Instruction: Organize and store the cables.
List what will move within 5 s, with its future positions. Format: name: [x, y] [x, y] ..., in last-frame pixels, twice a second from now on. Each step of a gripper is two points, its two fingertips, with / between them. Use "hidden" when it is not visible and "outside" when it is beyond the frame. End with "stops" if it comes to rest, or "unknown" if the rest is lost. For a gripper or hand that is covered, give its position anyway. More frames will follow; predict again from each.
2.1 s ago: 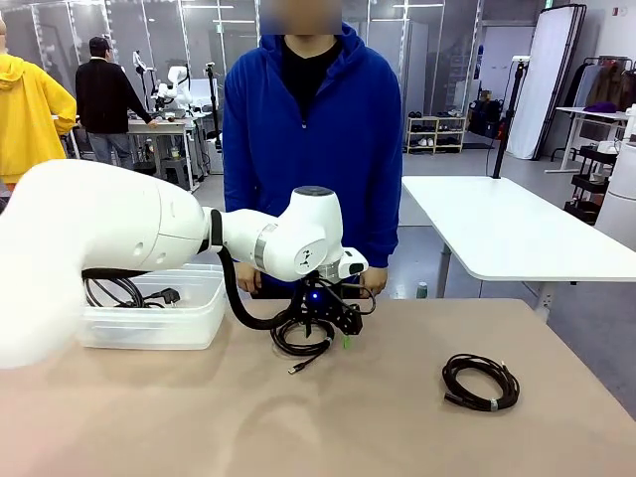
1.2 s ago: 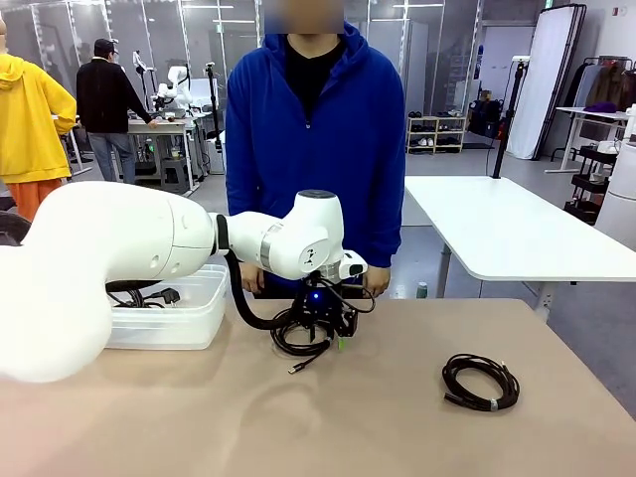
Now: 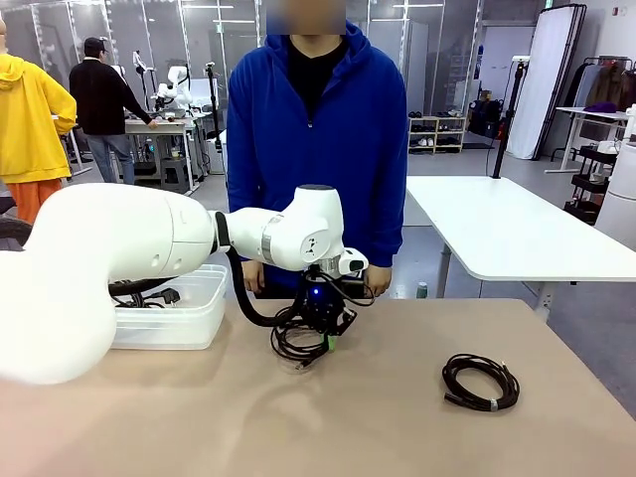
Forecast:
coiled black USB cable: [300, 339] [302, 324] [300, 315] [285, 300] [231, 270] [195, 271] [168, 276] [151, 286] [156, 290] [162, 295] [162, 295]
robot's left gripper: [331, 348]/[327, 347] [332, 318]/[328, 317] [332, 318]/[328, 317] [320, 305]/[316, 304] [261, 280]/[257, 279] [212, 269]/[208, 268] [172, 275]/[167, 274] [160, 288]/[155, 287] [172, 291]/[158, 289] [189, 284]/[165, 284] [186, 270]/[151, 270]

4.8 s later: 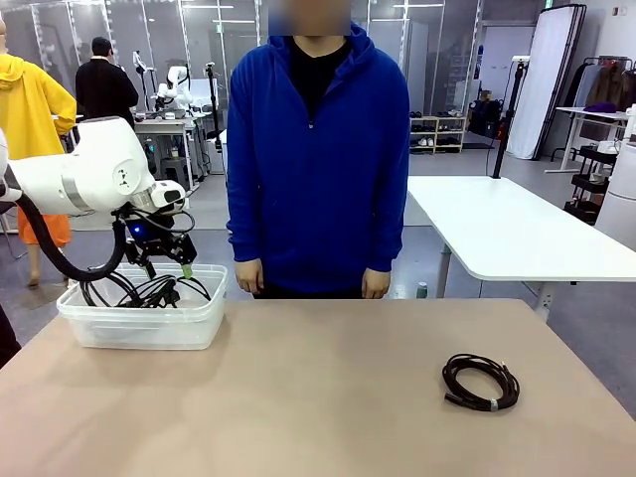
robot's left gripper: [189, 278]/[155, 278] [185, 263]/[150, 263] [185, 266]/[150, 266] [185, 266]/[150, 265] [186, 264]/[151, 264] [174, 232]/[142, 227] [118, 253]/[94, 242] [30, 304]/[24, 280] [14, 314]/[17, 291] [10, 319]/[20, 297] [10, 320]/[18, 297]

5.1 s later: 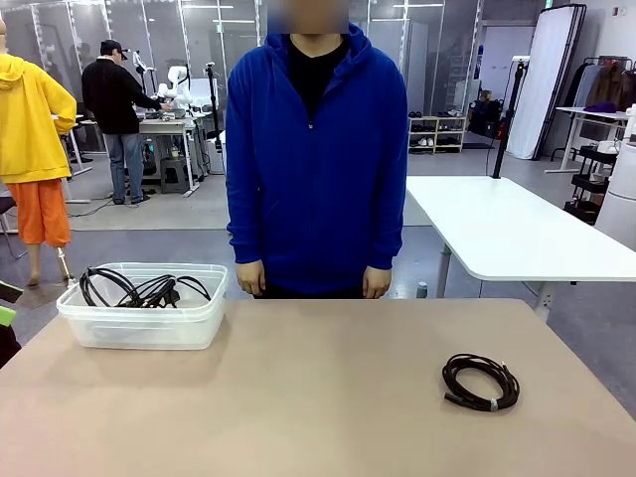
coiled black cable with silver tie: [481, 384] [481, 384] [481, 384] [481, 384] [481, 384] [481, 384] [481, 384] [482, 385] [482, 384] [480, 378] [468, 373]
robot's right gripper: outside [633, 389]/outside [544, 370]/[584, 414] [527, 374]/[563, 416] [512, 369]/[541, 410] [487, 385]/[508, 425] [486, 411]/[492, 424] [489, 408]/[491, 412] [490, 406]/[492, 411] stops

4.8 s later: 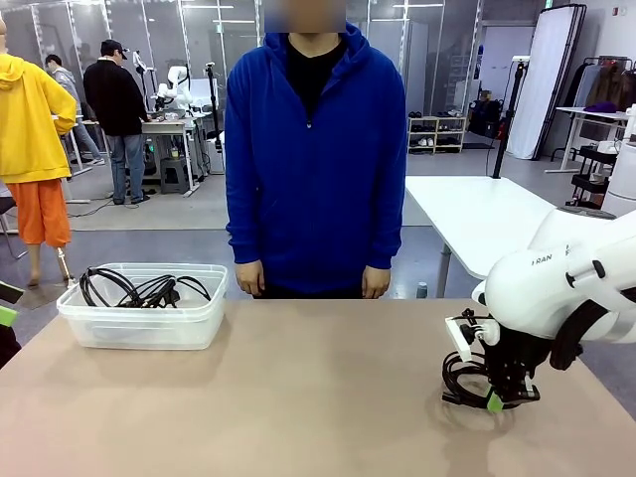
coiled black cable with silver tie: [481, 381] [448, 361] [376, 357] [321, 369] [305, 383] [306, 389] stops
robot's left gripper: [12, 320]/[19, 298] [12, 320]/[19, 298] [12, 320]/[20, 298] [12, 320]/[20, 298] [12, 320]/[20, 298] [12, 321]/[19, 299] [30, 319]/[41, 293] [110, 319]/[127, 290] [192, 318]/[199, 293] [277, 349]/[267, 322] [283, 354]/[273, 328]
robot's right gripper: [489, 403]/[492, 408] [456, 382]/[458, 387] [376, 368]/[377, 372] [317, 389]/[318, 394] [301, 401]/[301, 409] [305, 377]/[305, 416] [343, 342]/[341, 380] [455, 310]/[452, 345] [531, 299]/[531, 332] [628, 334]/outside outside

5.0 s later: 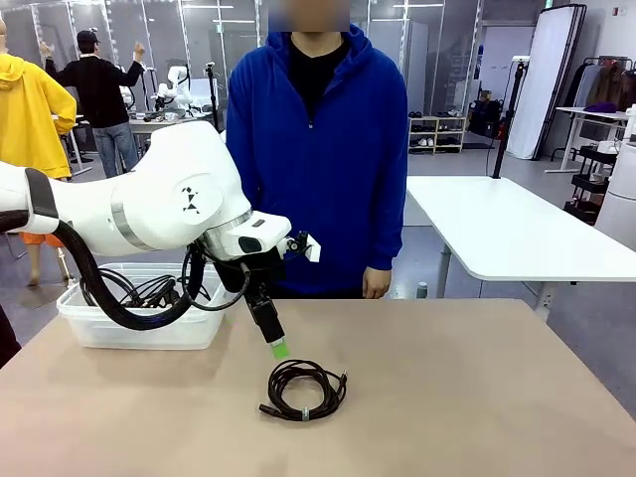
coiled black cable with silver tie: [306, 391] [306, 391] [306, 391] [306, 391] [306, 391] [306, 391] [306, 391] [306, 391] [306, 391] [307, 390] [308, 366]
robot's left gripper: [283, 354]/[273, 328] [287, 359]/[277, 332] [316, 372]/[308, 342] [309, 388]/[300, 354] [314, 403]/[309, 367] [307, 420]/[307, 382] [311, 429]/[311, 390] [311, 433]/[312, 394] [310, 429]/[310, 410] [309, 427]/[309, 415] [312, 409]/[312, 404]

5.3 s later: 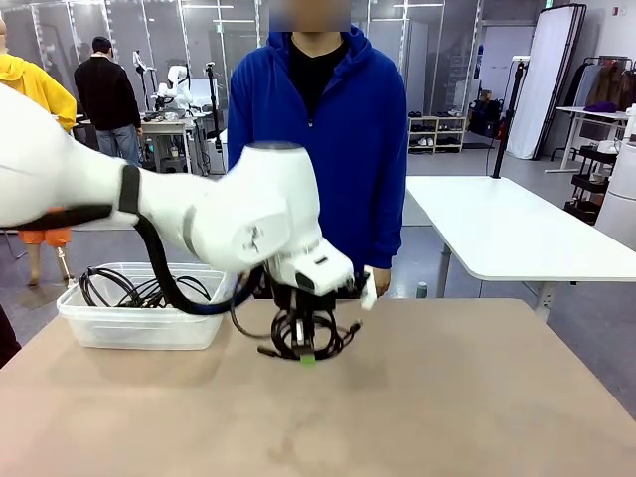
coiled black cable with silver tie: [307, 332] [303, 316] [293, 302] [248, 277] [190, 251] [176, 265] [175, 278] [176, 283] [178, 286] stops
robot's left gripper: [310, 363]/[310, 358] [304, 340]/[304, 334] [300, 338]/[300, 333] [217, 287]/[219, 282] [164, 270]/[167, 266] [163, 288]/[165, 285] [166, 296]/[169, 289] [163, 301]/[170, 285] [165, 293]/[175, 270] stops

